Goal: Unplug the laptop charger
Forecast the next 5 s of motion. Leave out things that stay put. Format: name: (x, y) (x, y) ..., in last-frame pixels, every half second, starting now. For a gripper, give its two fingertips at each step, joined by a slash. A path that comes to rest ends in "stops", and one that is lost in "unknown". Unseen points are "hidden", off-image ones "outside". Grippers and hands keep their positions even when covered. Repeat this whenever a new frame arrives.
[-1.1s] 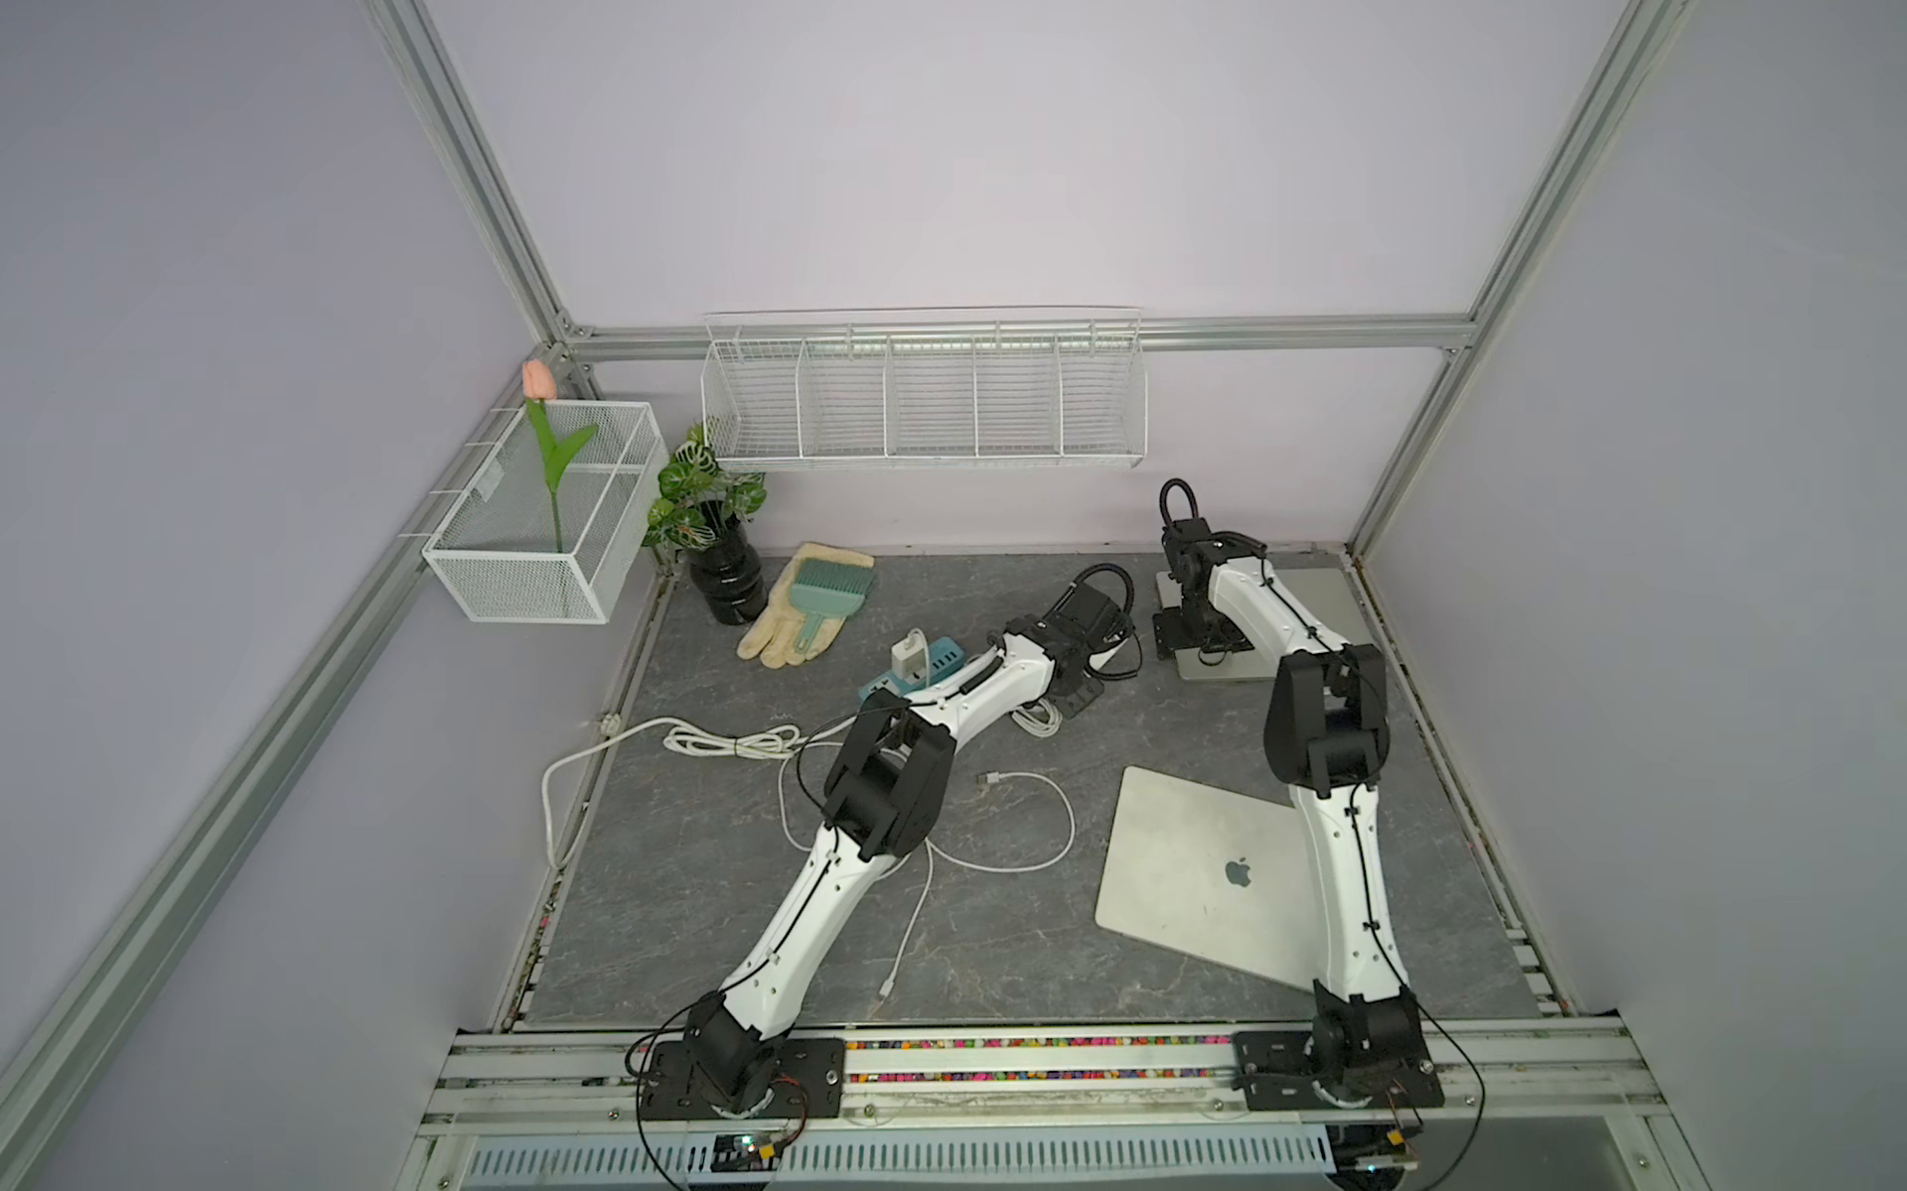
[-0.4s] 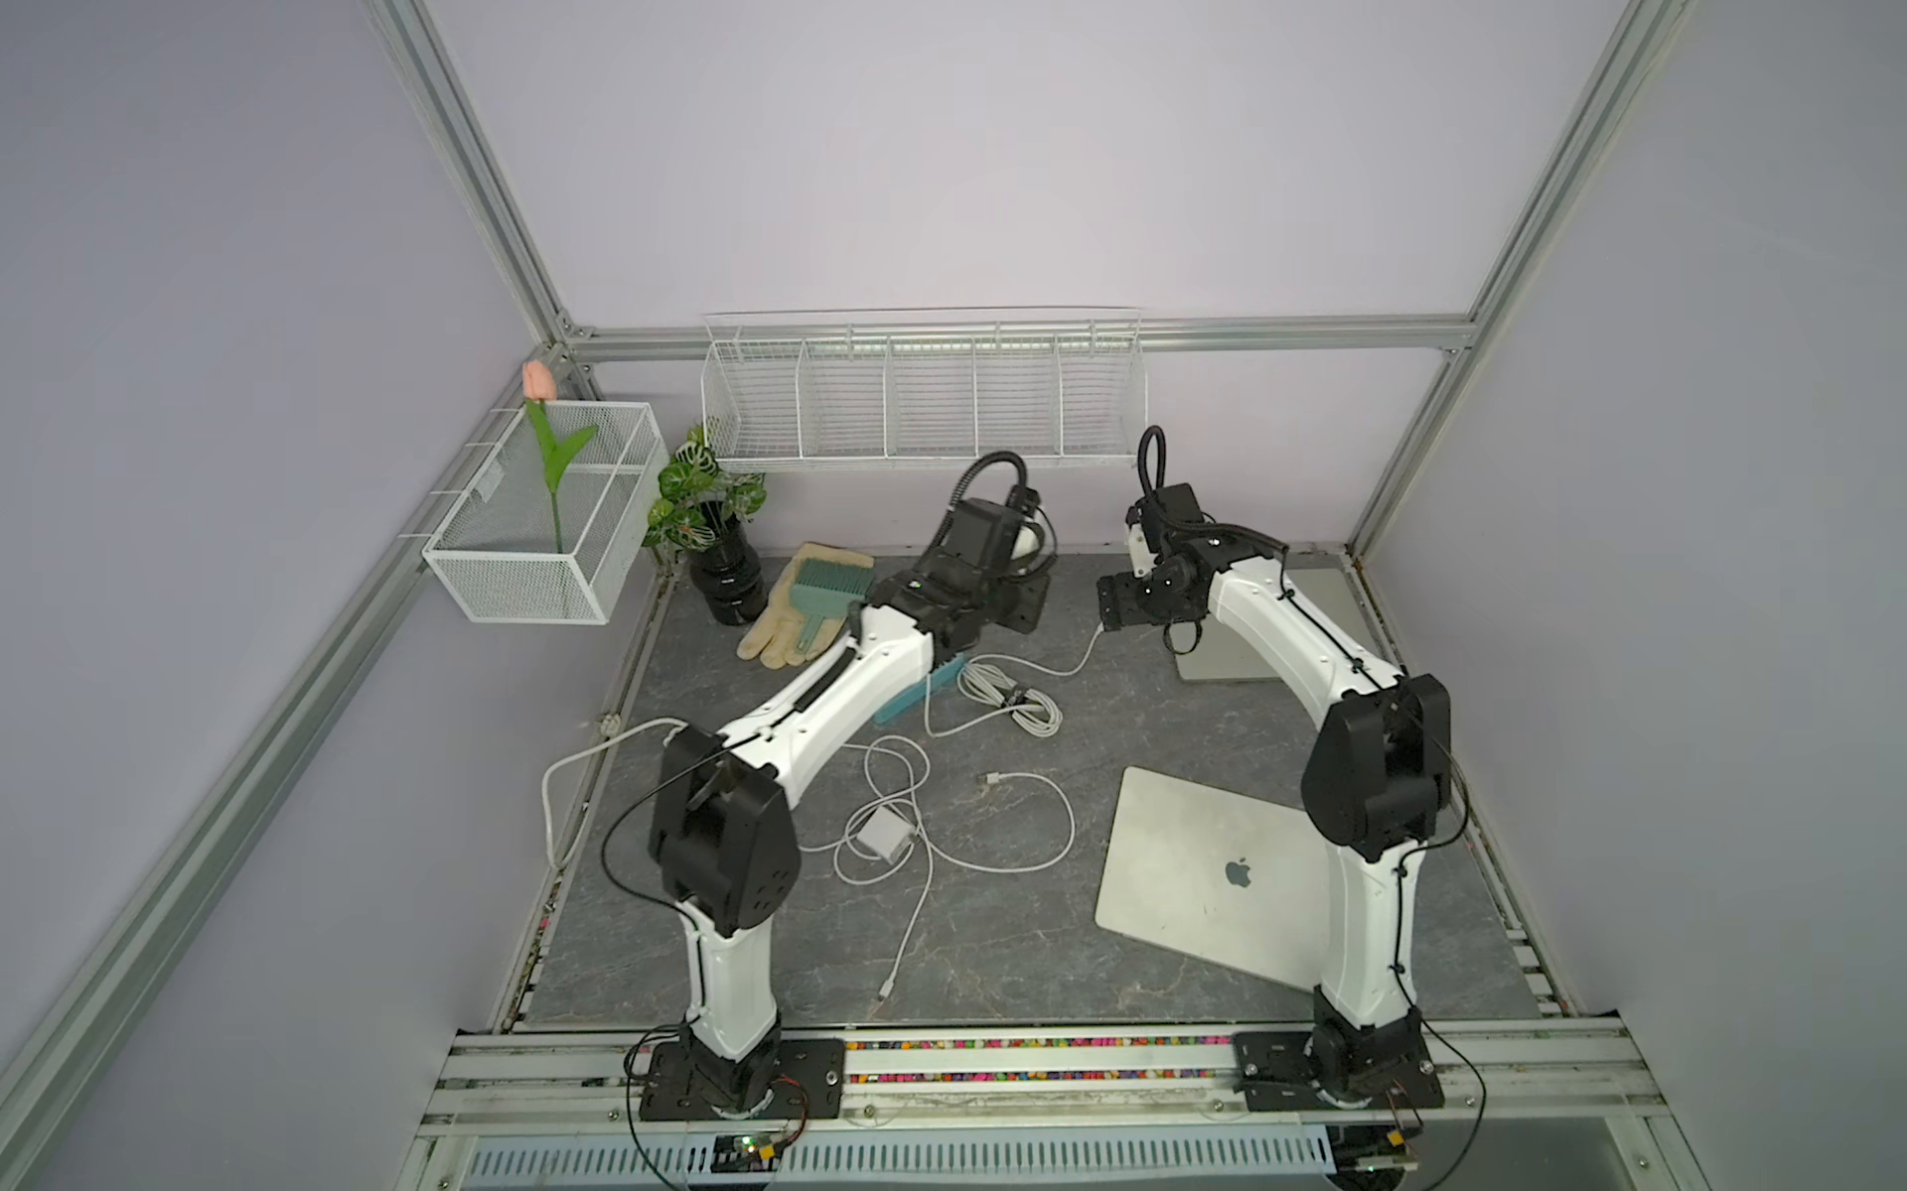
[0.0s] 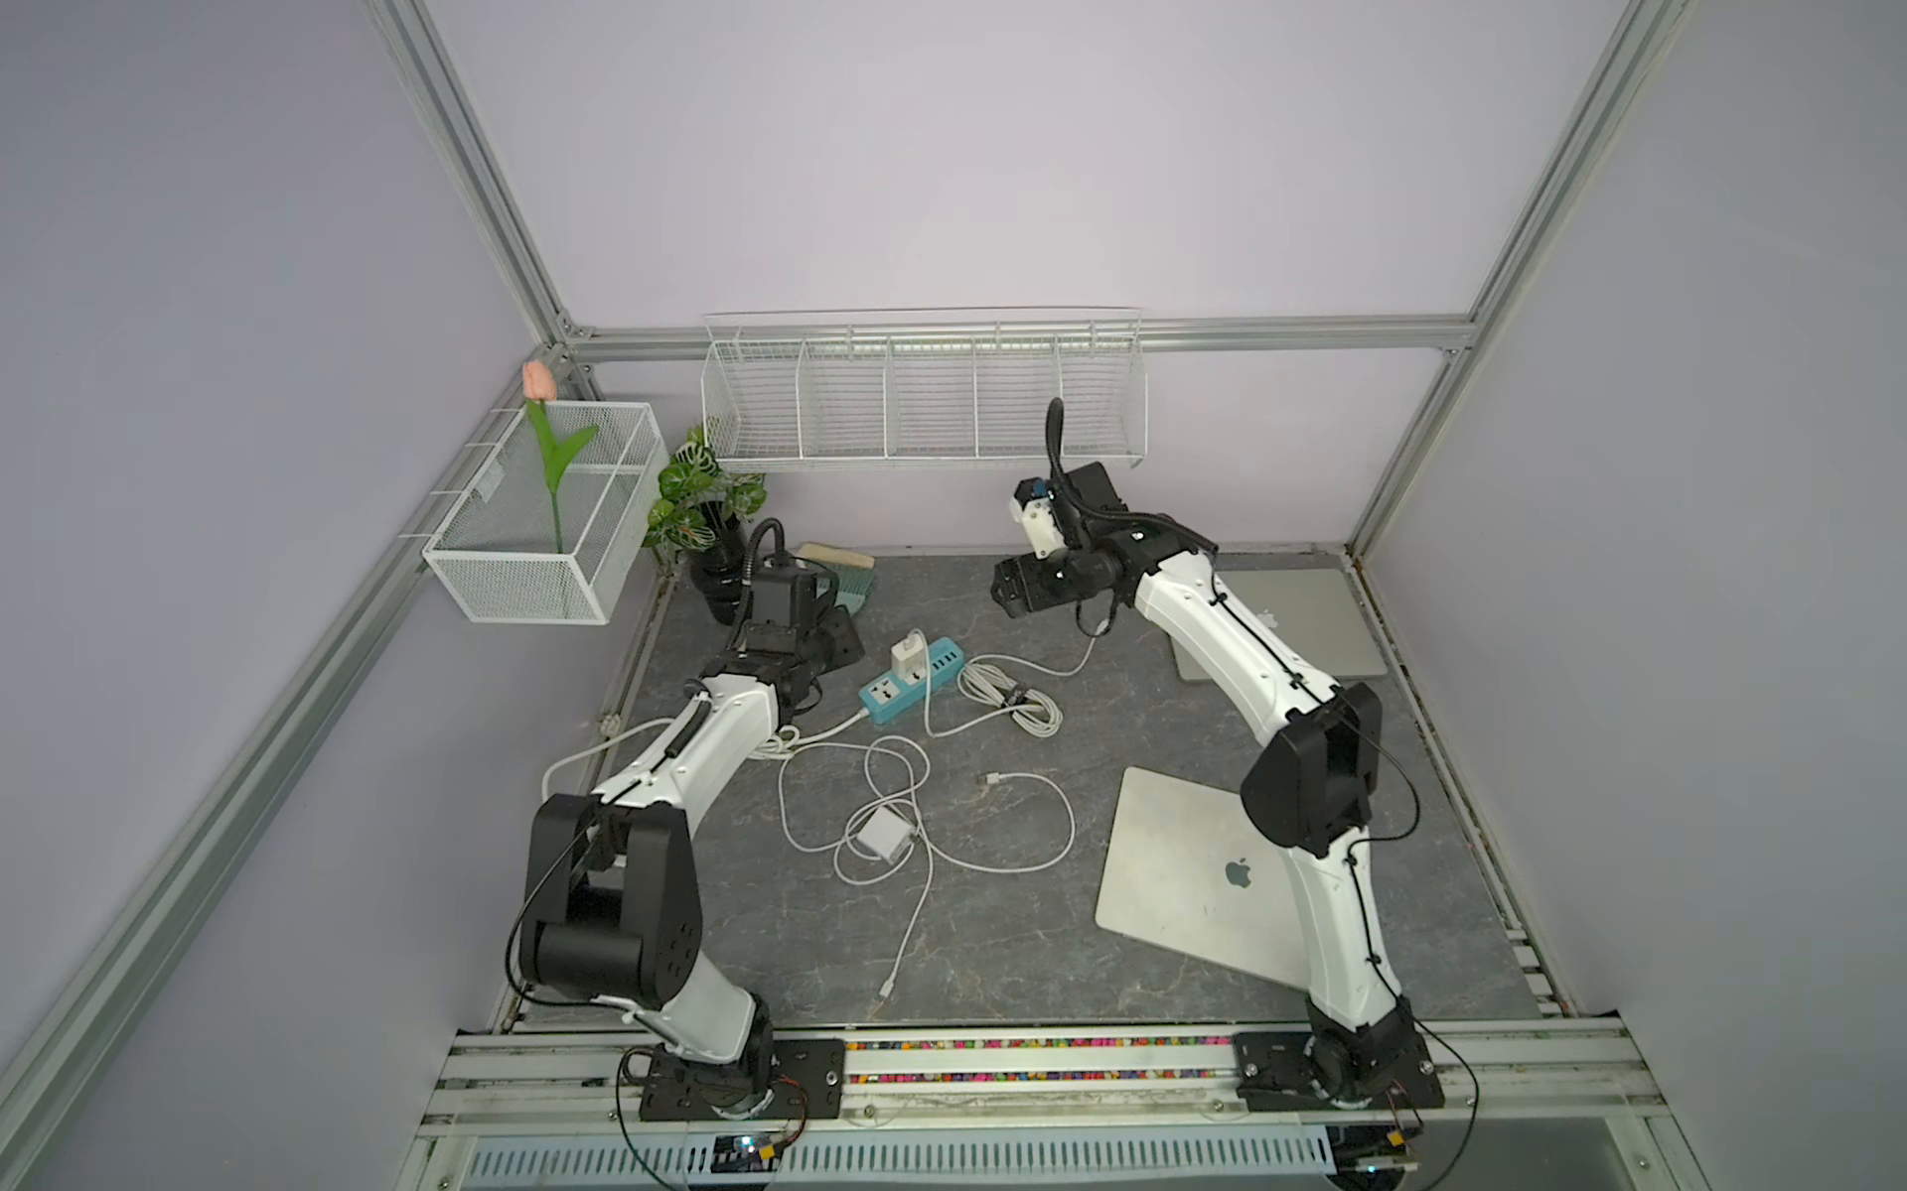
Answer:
robot's left gripper: (821, 638)/(856, 625) (847, 660)/(879, 648) (859, 657)/(891, 646) (859, 649)/(891, 638) (870, 651)/(901, 640) (877, 644)/(901, 637) (878, 643)/(900, 637) (881, 642)/(901, 637) (886, 665)/(905, 662) (882, 691)/(901, 689) (879, 696)/(899, 693)
robot's right gripper: (994, 594)/(1046, 578) (921, 620)/(967, 599) (914, 644)/(950, 625) (919, 641)/(931, 636) (913, 640)/(924, 634) (915, 634)/(918, 632) (913, 633)/(917, 632) (913, 632)/(916, 630) (905, 611)/(908, 609) (922, 571)/(926, 569) (976, 598)/(979, 596)

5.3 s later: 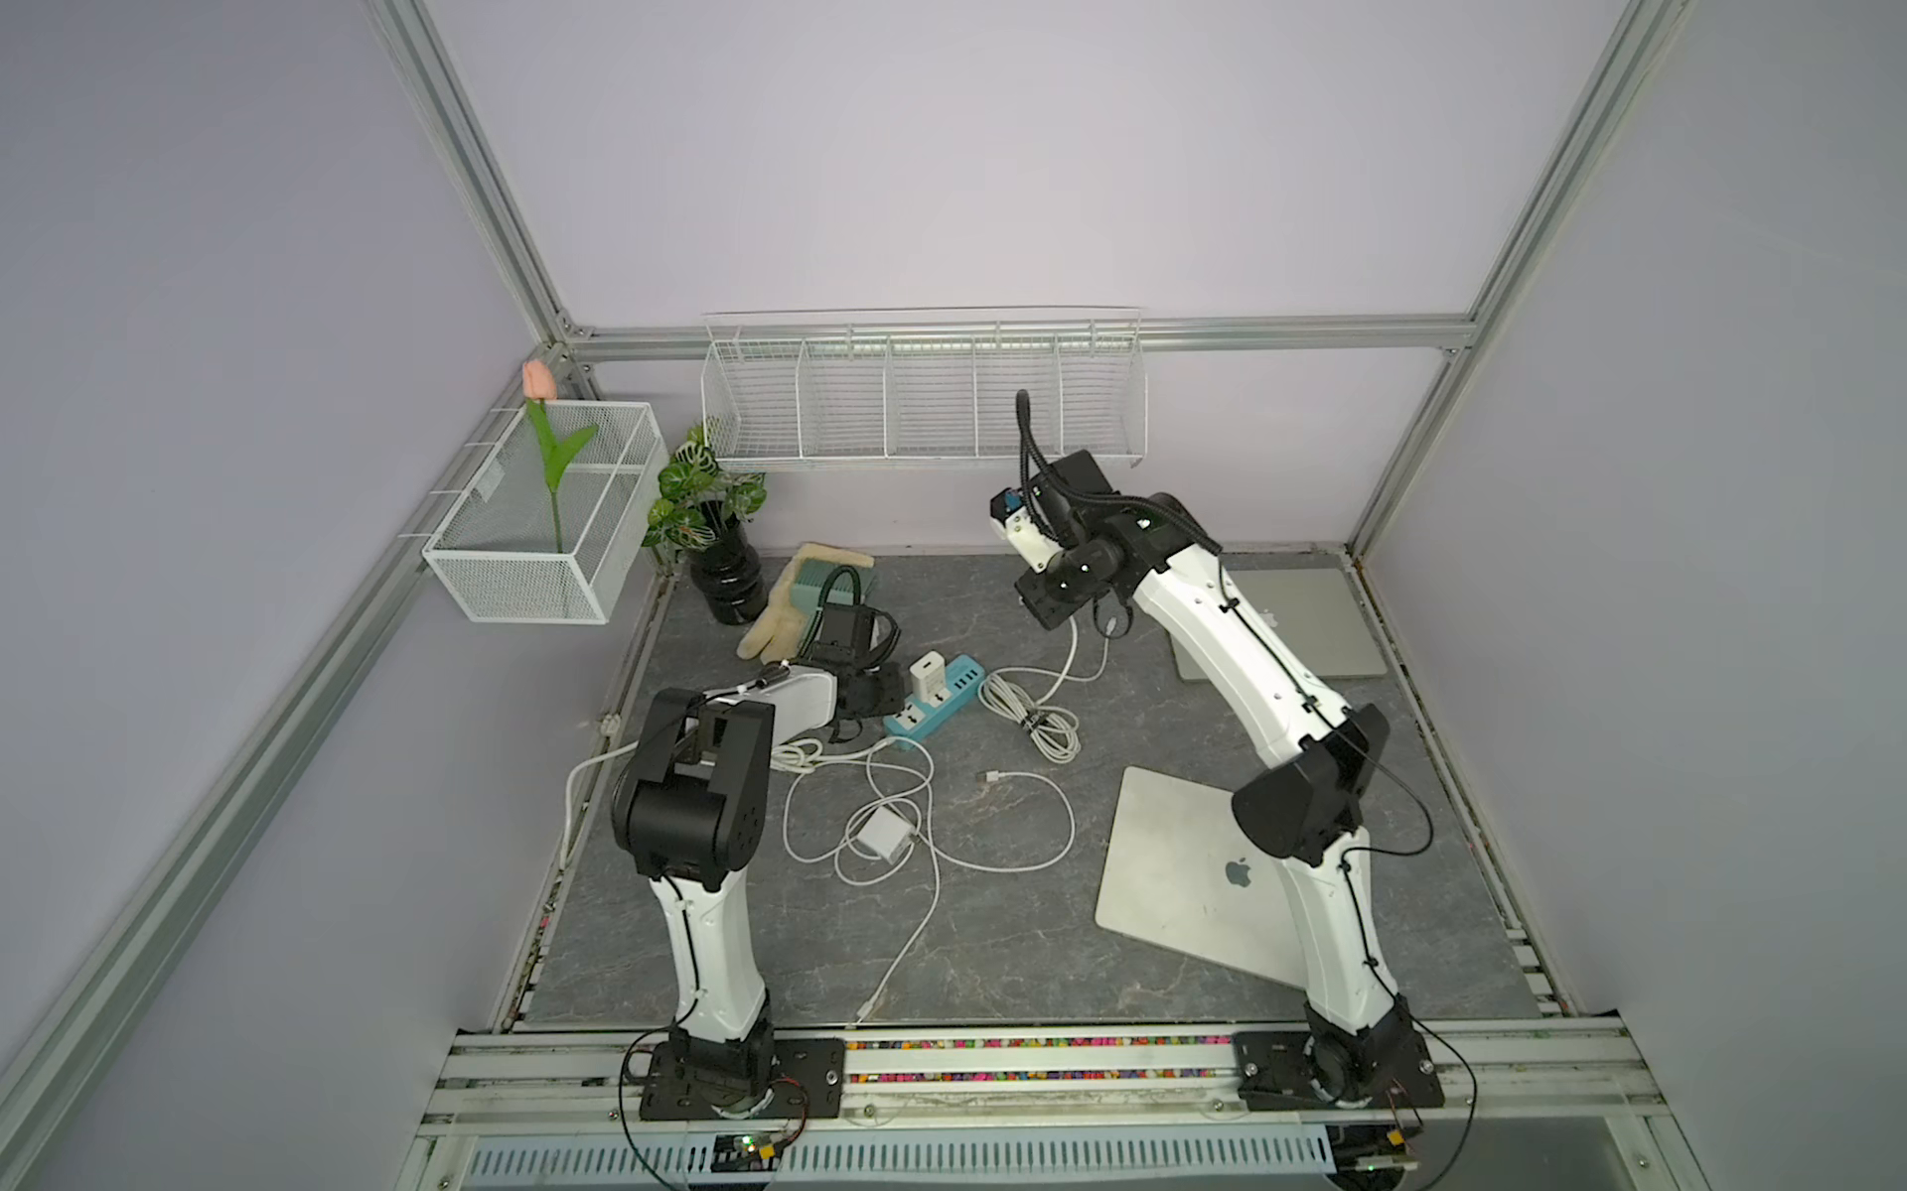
white charger adapter: (927, 676) (930, 676) (933, 676) (932, 677) (930, 678) (924, 669) (942, 632) (987, 606) (995, 626) (1004, 646) (1004, 646)
robot's left gripper: (880, 696)/(900, 693) (876, 699)/(904, 696) (874, 668)/(920, 667) (906, 656)/(960, 665) (927, 667)/(947, 672) (913, 668)/(929, 673) (920, 624)/(937, 628) (1001, 598)/(1014, 598) (983, 613)/(1023, 612) (787, 635)/(859, 626) (697, 731)/(771, 708)
robot's right gripper: (1038, 595)/(1041, 593) (1117, 687)/(1120, 685) (1095, 696)/(1129, 686) (1119, 662)/(1172, 655) (1084, 630)/(1139, 621) (1093, 629)/(1148, 623) (1104, 636)/(1160, 632) (1119, 668)/(1181, 663) (1142, 690)/(1206, 682) (1217, 710)/(1293, 711) (1262, 729)/(1337, 737)

